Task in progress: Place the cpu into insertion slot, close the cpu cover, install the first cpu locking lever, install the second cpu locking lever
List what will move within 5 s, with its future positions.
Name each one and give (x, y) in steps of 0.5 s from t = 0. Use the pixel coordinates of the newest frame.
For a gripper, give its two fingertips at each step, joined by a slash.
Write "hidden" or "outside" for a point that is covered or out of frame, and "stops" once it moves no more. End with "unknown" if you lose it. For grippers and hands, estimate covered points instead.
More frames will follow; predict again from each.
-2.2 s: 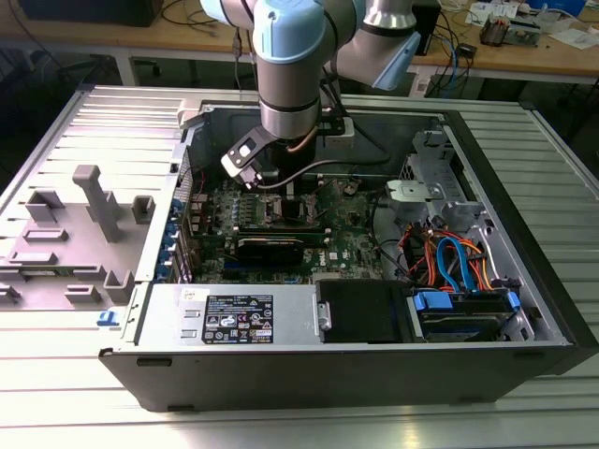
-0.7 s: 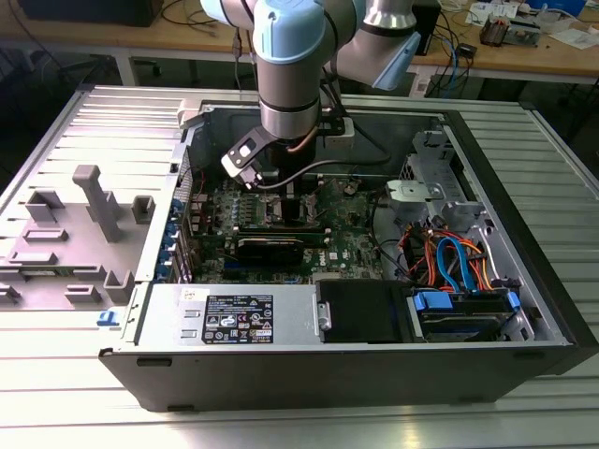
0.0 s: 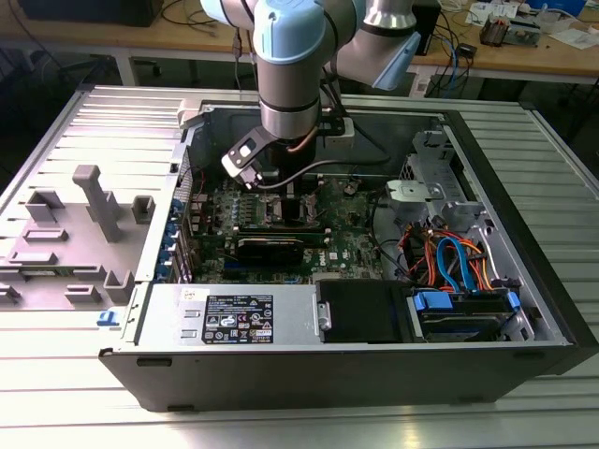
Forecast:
gripper: (291, 222)/(291, 197) (291, 221)/(290, 196) (291, 221)/(290, 196) (291, 221)/(290, 196) (291, 221)/(290, 196) (291, 221)/(291, 196) (291, 221)/(291, 196) (292, 221)/(291, 196) (292, 218)/(291, 194) (293, 216)/(292, 194) (293, 210)/(293, 199)

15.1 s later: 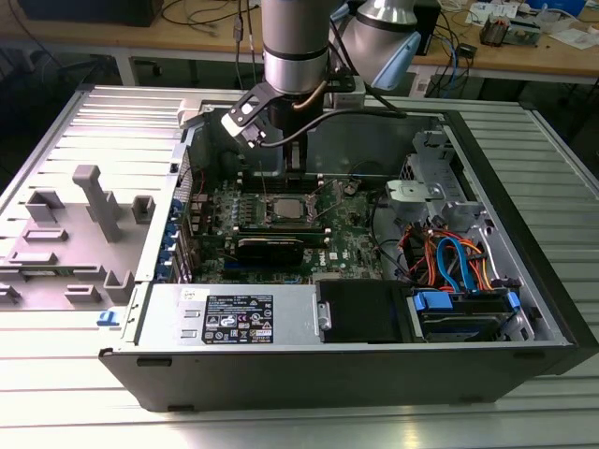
gripper: (294, 186)/(294, 185) (294, 185)/(294, 185) (295, 183)/(295, 183) (295, 179)/(295, 179) (295, 178)/(295, 178) (296, 178)/(296, 178) (303, 178)/(303, 178) (311, 179)/(311, 178) (315, 179)/(315, 178) (320, 179)/(320, 179) (323, 179)/(323, 179)

